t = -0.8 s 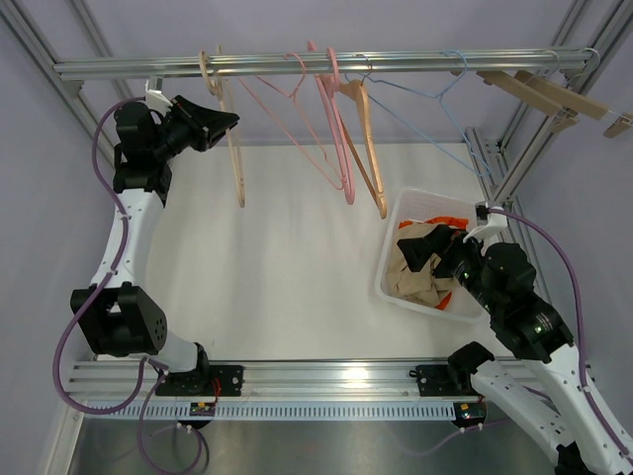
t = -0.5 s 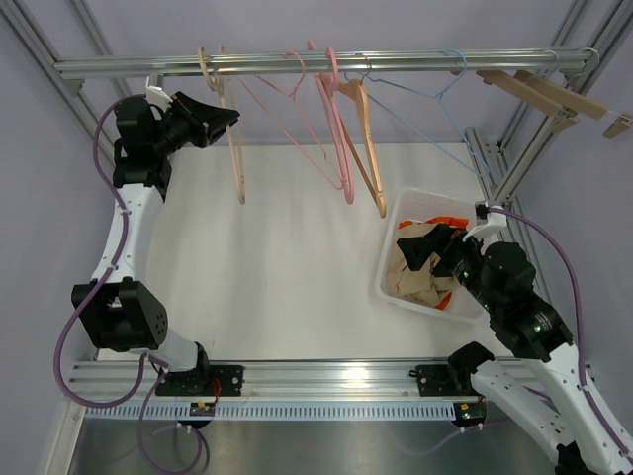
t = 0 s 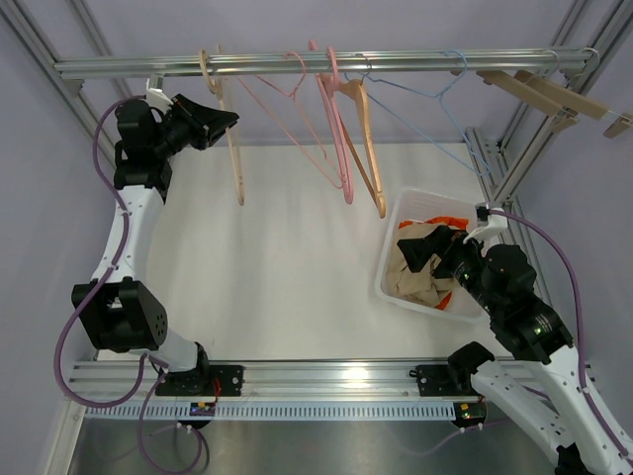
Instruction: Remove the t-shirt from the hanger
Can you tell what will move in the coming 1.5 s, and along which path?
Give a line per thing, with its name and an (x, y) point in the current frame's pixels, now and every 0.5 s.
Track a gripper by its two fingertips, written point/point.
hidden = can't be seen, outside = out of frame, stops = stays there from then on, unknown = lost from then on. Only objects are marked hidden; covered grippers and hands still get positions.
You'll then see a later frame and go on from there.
robot's left gripper: (235, 118)/(236, 115) (231, 142)/(239, 121) (204, 158)/(222, 141) (178, 230)/(211, 228)

